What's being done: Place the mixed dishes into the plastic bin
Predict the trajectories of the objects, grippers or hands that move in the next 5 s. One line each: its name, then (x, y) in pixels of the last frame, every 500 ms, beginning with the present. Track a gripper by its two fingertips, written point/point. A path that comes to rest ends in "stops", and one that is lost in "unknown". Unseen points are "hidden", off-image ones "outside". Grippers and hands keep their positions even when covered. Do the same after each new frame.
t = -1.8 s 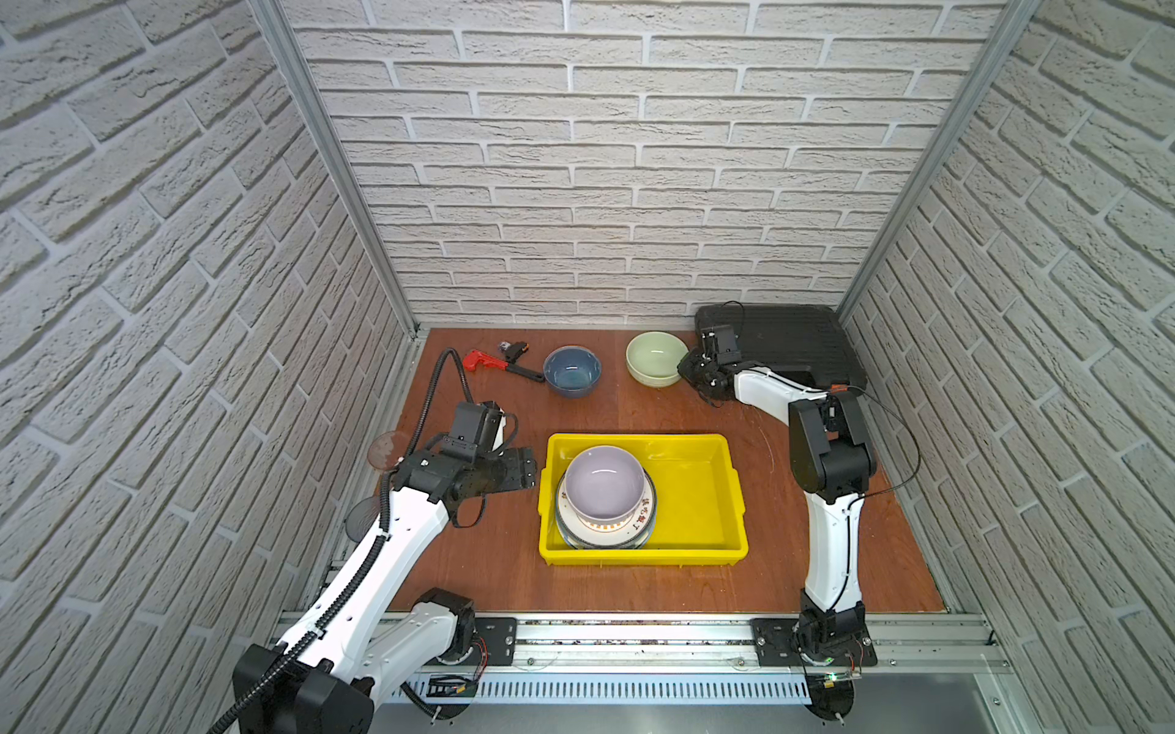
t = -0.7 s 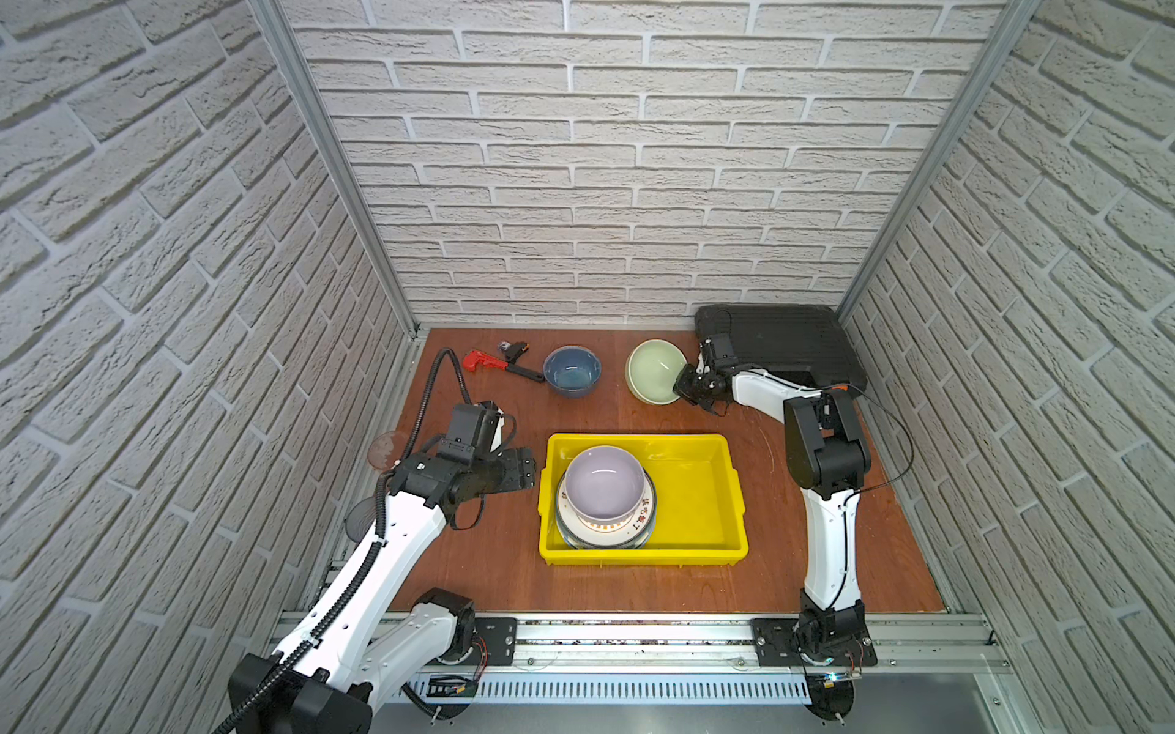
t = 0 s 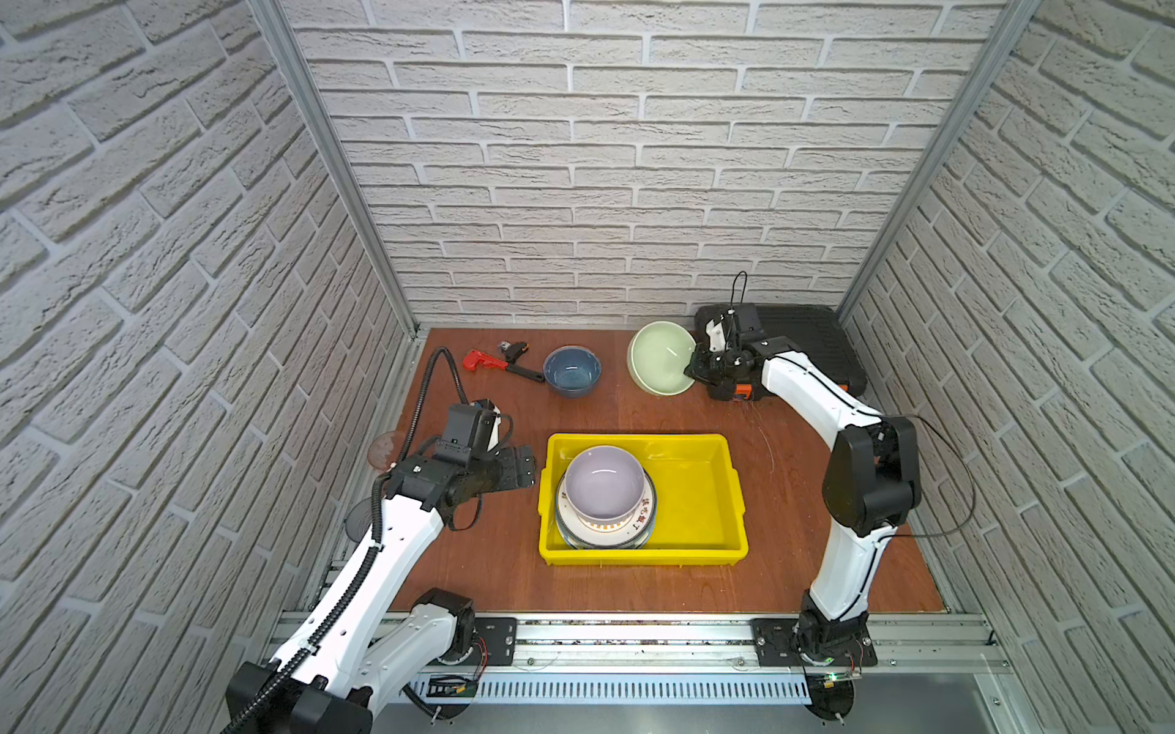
light green bowl: (663, 358) (644, 395) (625, 428) (608, 450) (604, 462) (602, 470) stops
robot's right gripper: (684, 367)/(686, 369) (675, 388)/(678, 387) (651, 421)/(654, 420) (632, 434)/(635, 433) (630, 444)/(633, 443) (627, 454)/(630, 453) (629, 457)/(632, 456) (627, 462)/(632, 459) (623, 453)/(633, 447) (622, 445)/(631, 440) (621, 443)/(626, 440)

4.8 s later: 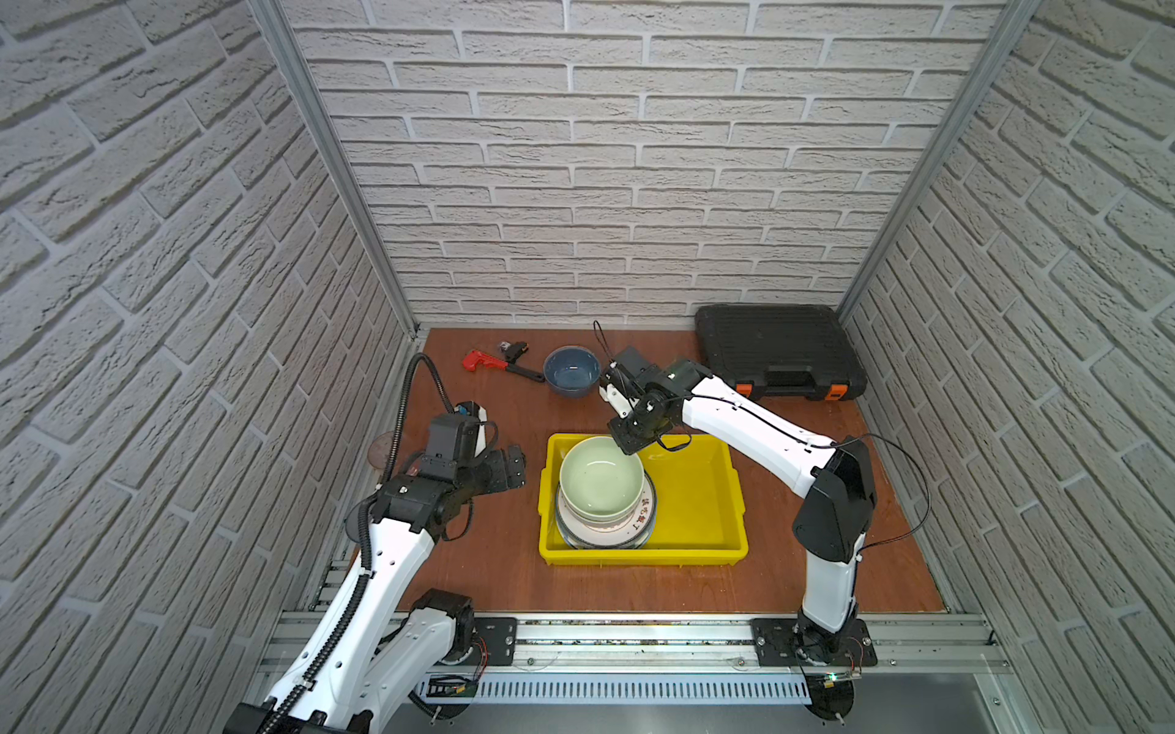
robot's left gripper: (476, 469)/(521, 457) (475, 470)/(521, 457) (481, 469)/(525, 457) (525, 465)/(550, 459) (548, 478)/(564, 476) (544, 482)/(565, 478) (525, 411)/(553, 401) (536, 365)/(560, 357) (535, 366)/(557, 360) (541, 374)/(553, 372) (549, 377)/(551, 377)
robot's right gripper: (621, 443)/(627, 440) (621, 445)/(625, 442) (620, 447)/(630, 442) (651, 450)/(669, 442) (663, 459)/(682, 452) (663, 458)/(682, 451) (675, 465)/(697, 458) (690, 477)/(715, 466) (688, 494)/(713, 479) stops

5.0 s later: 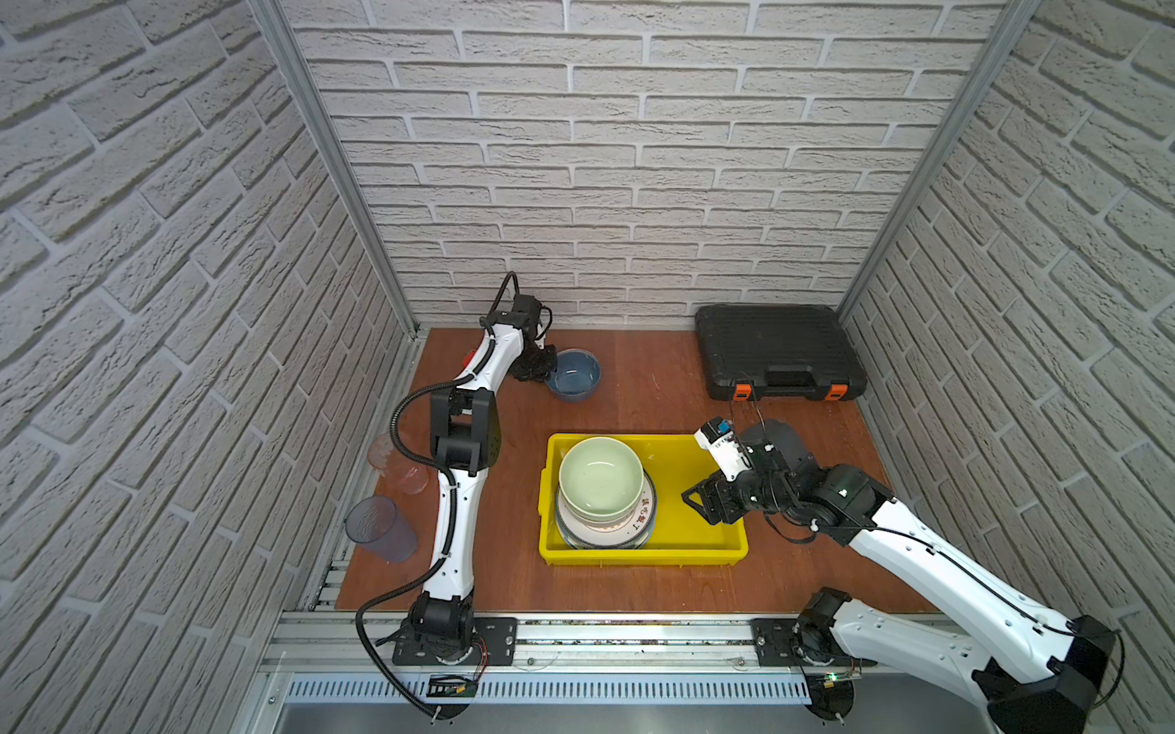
dark blue bowl: (573, 374) (576, 367) (576, 344) (592, 384) (600, 424) (605, 456) (602, 465) (604, 472) stops
robot's left gripper: (549, 377)/(551, 377) (550, 372)/(552, 372) (545, 346)/(548, 345) (558, 381)/(561, 381) (564, 420)/(567, 420) (571, 447)/(574, 447) (571, 450)/(574, 451) (574, 455)/(577, 455) stops

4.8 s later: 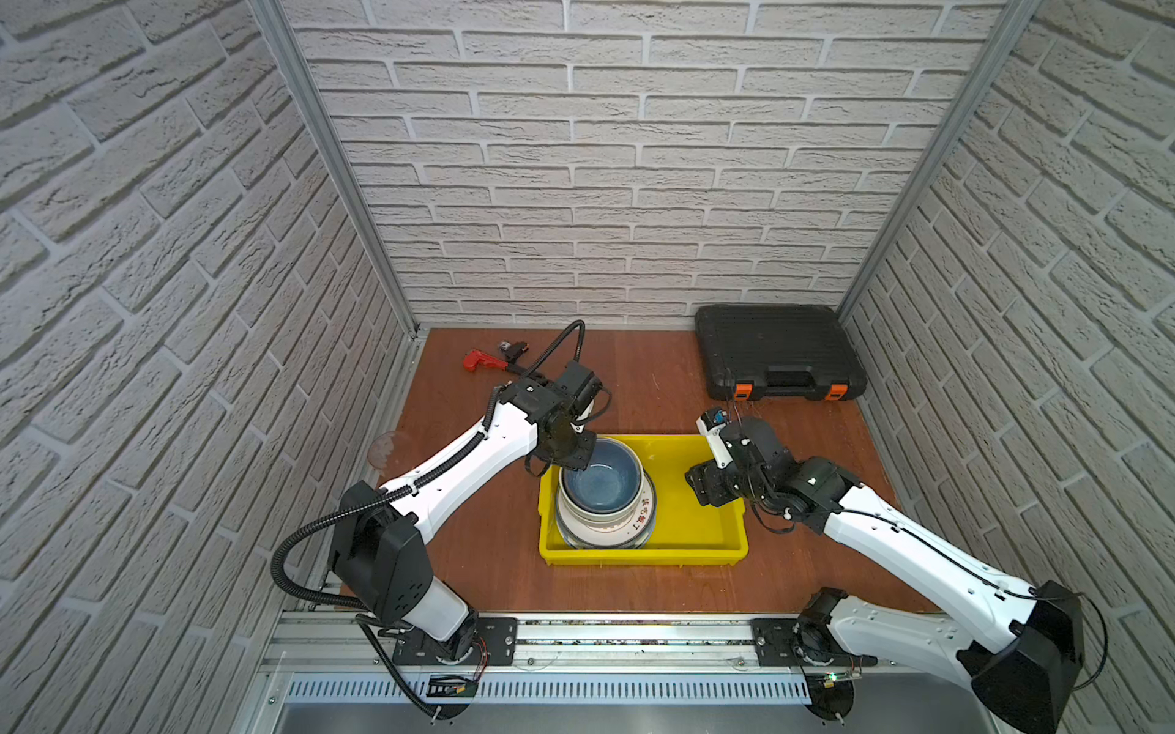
translucent pink cup: (398, 462) (398, 462) (398, 462) (398, 462) (398, 462) (398, 462) (401, 464) (418, 461) (451, 426) (484, 394) (525, 388)
robot's left gripper: (570, 459)/(580, 461) (559, 453)/(576, 457) (475, 438)/(511, 434) (390, 458)/(437, 439) (365, 470)/(404, 448) (355, 473)/(386, 453) (373, 477)/(389, 467) (391, 472)/(393, 471) (416, 442)/(418, 440) (457, 397)/(459, 396) (500, 386)/(502, 386)
robot's right gripper: (686, 474)/(717, 462) (686, 474)/(717, 462) (685, 475)/(716, 462) (681, 475)/(711, 460) (677, 475)/(706, 459) (671, 474)/(700, 458) (668, 473)/(697, 457) (667, 471)/(696, 456) (668, 464)/(696, 450) (659, 442)/(685, 428) (645, 434)/(669, 420)

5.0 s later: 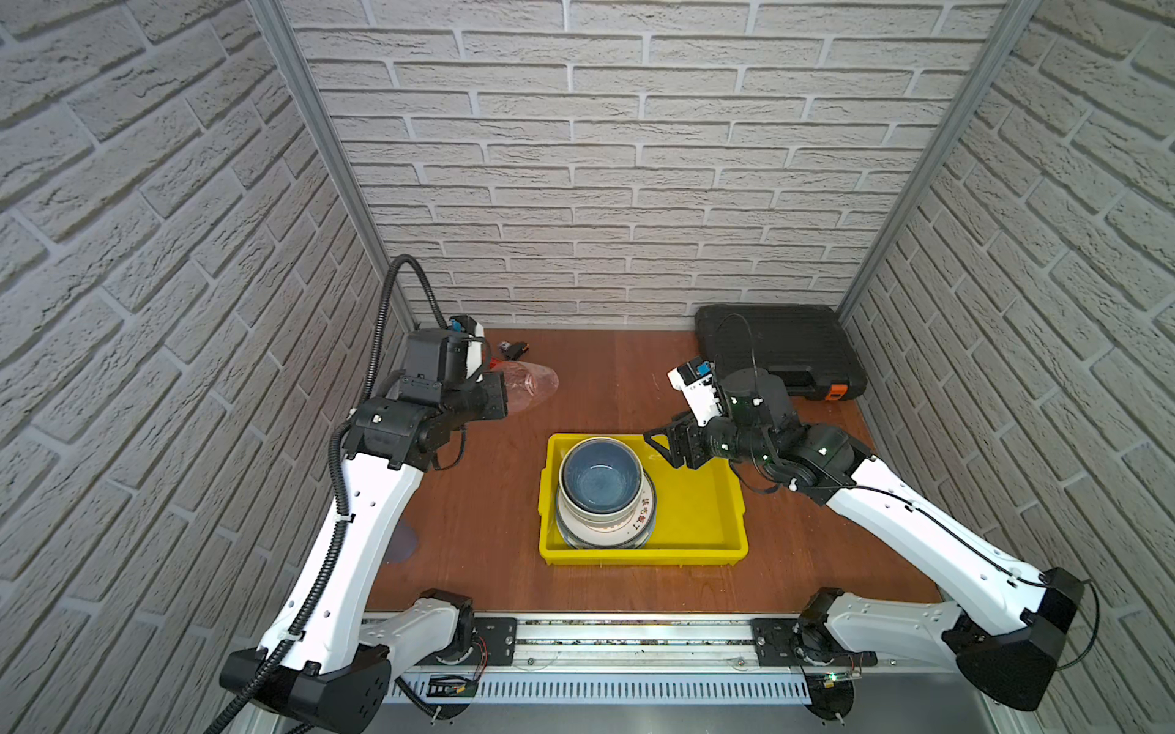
translucent pink cup: (521, 387) (582, 398) (622, 393) (641, 398) (650, 401) (653, 407) (655, 413) (657, 419) (686, 433) (700, 450) (702, 453)
robot's left gripper: (495, 386)/(497, 386) (559, 390)/(562, 391) (599, 386)/(601, 387) (608, 385)/(610, 385) (612, 388)/(615, 389) (617, 393)/(622, 394) (633, 399)/(643, 401) (615, 412)/(640, 418) (546, 423)/(577, 424) (525, 437)/(558, 436) (528, 449)/(562, 447)
robot's right gripper: (646, 436)/(670, 421) (634, 416)/(656, 402) (627, 410)/(648, 398) (637, 397)/(655, 391) (648, 393)/(654, 391) (651, 397)/(657, 395) (660, 405)/(663, 404) (671, 407)/(673, 406) (718, 422)/(720, 421) (719, 438)/(721, 437) (719, 439)/(721, 439)

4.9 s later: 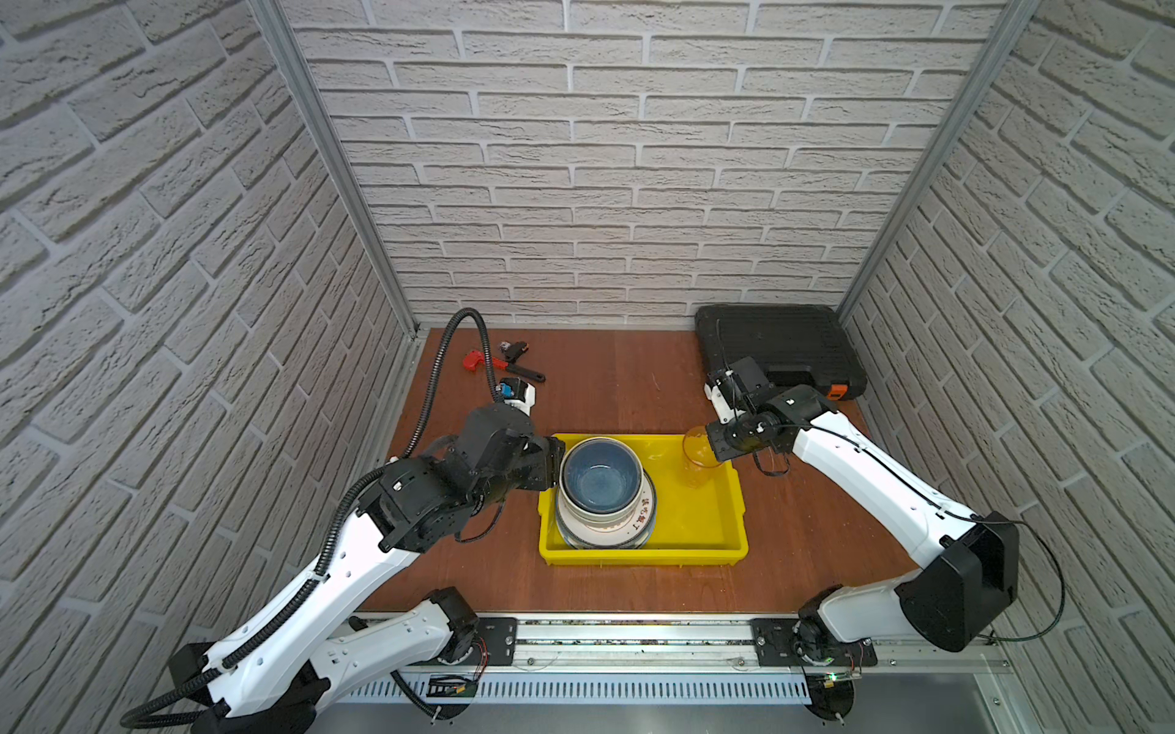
translucent gray-purple cup: hidden hidden (380, 528) (380, 528) (380, 528) (380, 528) (380, 528) (381, 527) (405, 509) (448, 486) (485, 473)
robot's left gripper: (528, 446)/(562, 444) (532, 452)/(566, 450) (534, 455)/(569, 454) (526, 456)/(561, 455) (466, 467)/(503, 457) (388, 496)/(423, 475) (384, 505)/(409, 485) (385, 506)/(399, 492) (410, 491)/(412, 489) (473, 470)/(475, 469) (507, 465)/(514, 464)

